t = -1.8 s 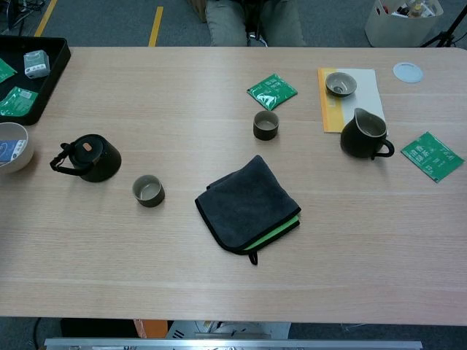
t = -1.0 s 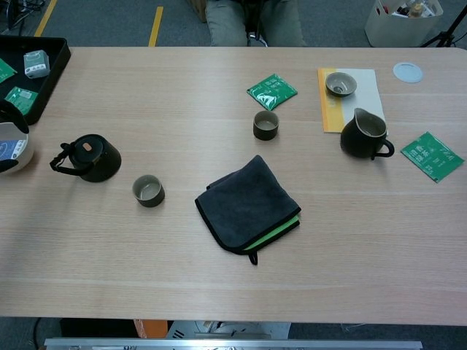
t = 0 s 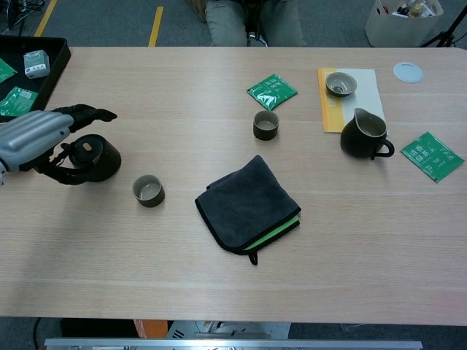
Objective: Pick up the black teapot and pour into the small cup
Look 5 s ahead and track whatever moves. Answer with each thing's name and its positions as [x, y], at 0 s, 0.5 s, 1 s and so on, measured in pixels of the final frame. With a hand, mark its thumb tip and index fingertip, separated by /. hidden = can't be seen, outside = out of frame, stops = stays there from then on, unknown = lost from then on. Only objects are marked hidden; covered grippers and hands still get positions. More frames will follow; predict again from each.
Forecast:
black teapot: [92, 158] [92, 158] [86, 152] [83, 151] [83, 151] [83, 151] [83, 151] [95, 160] [105, 165] [112, 168] [112, 168]
five-fingered robot hand: [88, 177]/[116, 117] [95, 172]/[112, 116] [85, 161]/[91, 111] [80, 157]/[90, 108] [81, 144]/[89, 115] [79, 133]/[69, 114] [83, 137]/[69, 125] [99, 146]/[89, 138] [93, 166]/[99, 127] [77, 181]/[102, 121] [79, 184]/[107, 125]

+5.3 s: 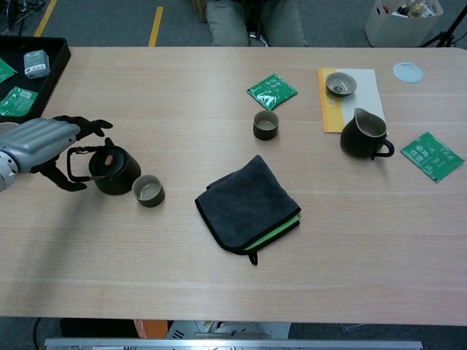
black teapot: [112, 168] [112, 162] [114, 155] [123, 149] [135, 144] stops
five-fingered robot hand: [85, 186]/[112, 126] [84, 170]/[108, 112] [82, 155]/[102, 98] [92, 142]/[112, 86] [107, 130]/[126, 75] [117, 140]/[139, 82] [131, 159]/[157, 99] [139, 172]/[168, 124] [142, 191]/[173, 147] [139, 196]/[166, 154] [133, 192]/[159, 151]

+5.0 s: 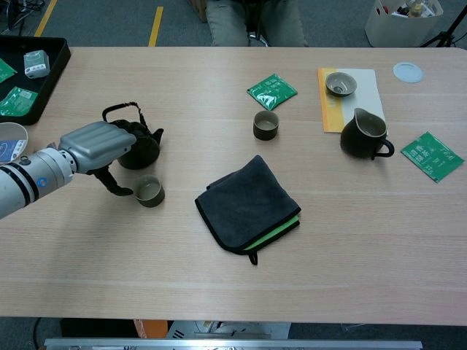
black teapot: [135, 141] [121, 133] [116, 130] [116, 130] [116, 130] [115, 133] [110, 140] [107, 147] [107, 151] stops
five-fingered robot hand: [132, 192]/[158, 150] [112, 186]/[140, 141] [109, 166]/[133, 117] [116, 140]/[133, 86] [117, 131]/[125, 85] [116, 129]/[120, 93] [114, 128]/[113, 101] [102, 134]/[98, 110] [81, 146]/[80, 120] [83, 152]/[84, 118] [92, 167]/[92, 136]

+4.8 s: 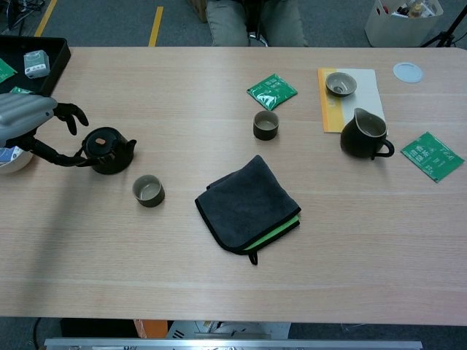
black teapot: [107, 151] [107, 151] [107, 151] [107, 151] [107, 151] [107, 151] [107, 152] [106, 154] [101, 156] [88, 150] [75, 136]
five-fingered robot hand: [86, 160]/[87, 125] [98, 176]/[98, 148] [104, 180]/[103, 150] [109, 184]/[108, 154] [111, 188]/[113, 157] [110, 191]/[104, 165] [110, 193]/[97, 175] [114, 183]/[100, 174] [116, 151]/[98, 156] [112, 119]/[91, 136] [101, 111]/[79, 115]

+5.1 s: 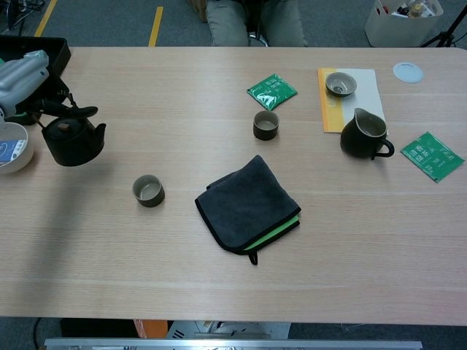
black teapot: [72, 136] [68, 125] [54, 112] [52, 113] [62, 130] [67, 141] [72, 149] [84, 159] [95, 163] stops
five-fingered robot hand: [97, 109]/[74, 106] [90, 92]/[68, 93] [72, 71]/[52, 82] [66, 74]/[49, 84] [79, 94]/[63, 96] [86, 118]/[71, 110] [90, 131]/[77, 124] [106, 146]/[92, 139] [120, 155]/[109, 147] [122, 156]/[113, 149] [121, 157]/[113, 150]

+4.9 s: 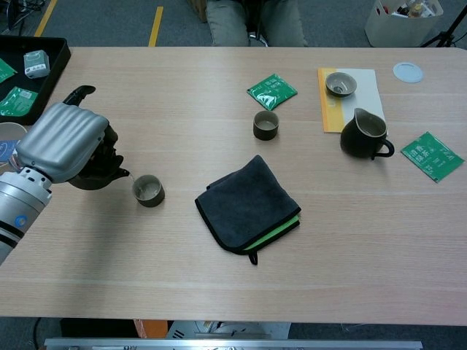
black teapot: [94, 161] [93, 157] [93, 159] [94, 162] [96, 156] [104, 142] [101, 142] [101, 147] [103, 147] stops
five-fingered robot hand: [121, 157]/[113, 151] [121, 155]/[113, 149] [122, 156]/[114, 150] [121, 155]/[113, 148] [119, 143]/[107, 136] [120, 125]/[108, 121] [115, 125]/[104, 122] [112, 132]/[100, 128] [111, 131]/[104, 125] [97, 124]/[102, 103] [23, 125]/[34, 110]

